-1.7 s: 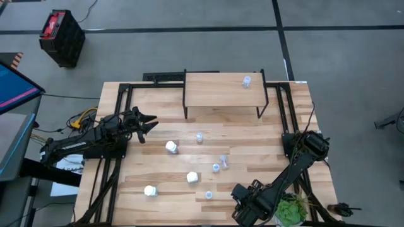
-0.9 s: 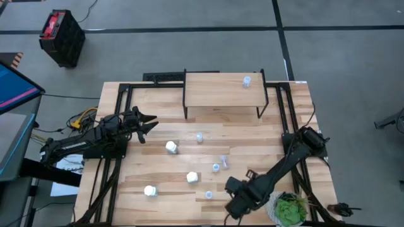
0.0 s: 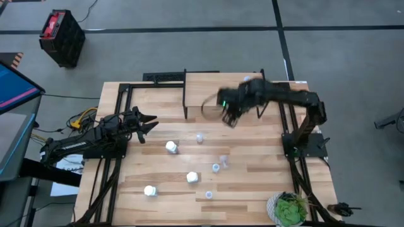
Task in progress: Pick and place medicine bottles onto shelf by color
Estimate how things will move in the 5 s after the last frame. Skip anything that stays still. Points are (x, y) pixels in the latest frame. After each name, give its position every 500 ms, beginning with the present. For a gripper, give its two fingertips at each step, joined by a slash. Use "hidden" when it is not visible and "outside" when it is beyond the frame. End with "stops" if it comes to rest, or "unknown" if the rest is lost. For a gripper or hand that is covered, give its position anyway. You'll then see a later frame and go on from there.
robot's right gripper: (234, 109)/(237, 104) (244, 89)/(248, 85) (254, 93)/(258, 89) (248, 96)/(251, 93) (246, 92)/(250, 89) (244, 93)/(248, 90) (243, 94)/(249, 89) (243, 94)/(249, 89) (245, 90)/(250, 86) (242, 123)/(246, 117) (226, 144)/(230, 138)

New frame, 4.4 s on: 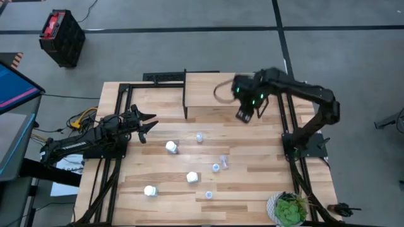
small clear bottle: (224, 162) (224, 162) (224, 162) (224, 162) (224, 162) hidden hidden hidden hidden (243, 103) (243, 103)
robot's right gripper: (243, 115)/(247, 109) (226, 144)/(230, 137) (222, 147)/(228, 141) (217, 155)/(225, 149) (217, 161)/(224, 155) (223, 165)/(230, 158) (226, 164)/(232, 158) (224, 147)/(228, 143) (235, 114)/(241, 111) (239, 99)/(245, 98) (238, 100)/(244, 100)

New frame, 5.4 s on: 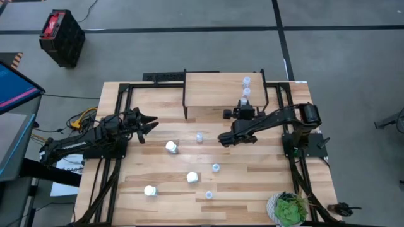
small clear bottle: (243, 102) (246, 99) (245, 96) (245, 95) (243, 95) (243, 95) (242, 95) (242, 93) hidden hidden (242, 95)
robot's right gripper: (239, 99)/(245, 99) (241, 96)/(247, 96) (241, 92)/(247, 92) (241, 91)/(247, 91) (239, 91)/(247, 91) (239, 91)/(247, 91) (238, 91)/(248, 91) (237, 88)/(247, 88) (234, 94)/(243, 88) (226, 105)/(230, 97) (229, 96)/(232, 90)

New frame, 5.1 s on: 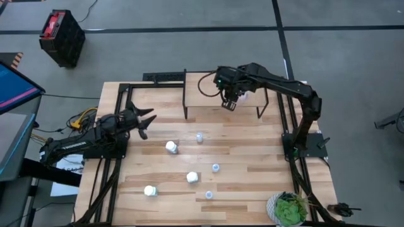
robot's right gripper: (230, 95)/(233, 89) (233, 98)/(234, 93) (236, 98)/(238, 92) (240, 97)/(241, 92) (240, 97)/(241, 92) (239, 97)/(241, 92) (239, 99)/(241, 94) (238, 99)/(240, 94) (233, 100)/(234, 95) (230, 101)/(231, 95) (233, 102)/(235, 96)

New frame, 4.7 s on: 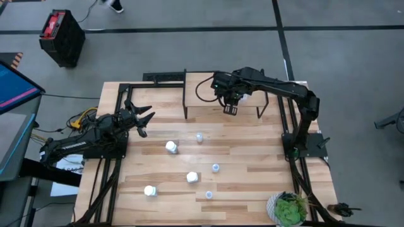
robot's left gripper: (152, 106)/(155, 112) (153, 108)/(156, 113) (153, 108)/(156, 113) (153, 107)/(156, 113) (153, 107)/(156, 112) (153, 108)/(156, 113) (155, 108)/(158, 116) (171, 122)/(171, 132) (176, 130)/(175, 140) (176, 131)/(175, 142) (174, 137)/(172, 151)
robot's right gripper: (230, 100)/(231, 95) (230, 102)/(231, 96) (228, 103)/(230, 98) (237, 102)/(238, 97) (233, 103)/(235, 98) (230, 133)/(231, 127) (247, 126)/(249, 121) (247, 139)/(248, 133) stops

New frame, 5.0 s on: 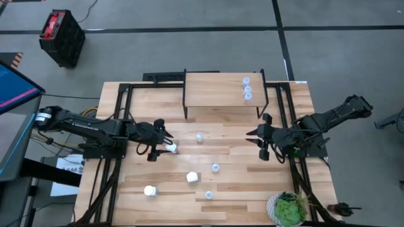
white medicine bottle: (172, 148) (172, 148) (172, 148) (172, 148) (173, 148) (175, 138) (188, 93) (196, 70) (197, 76) (197, 79) (196, 80)
robot's left gripper: (174, 137)/(172, 151) (175, 142)/(173, 155) (178, 147)/(176, 159) (178, 145)/(175, 157) (177, 145)/(175, 157) (179, 146)/(178, 151) (196, 89)/(197, 95) (198, 71)/(199, 75) (200, 79)/(200, 84) (202, 76)/(203, 85) (206, 69)/(206, 79)

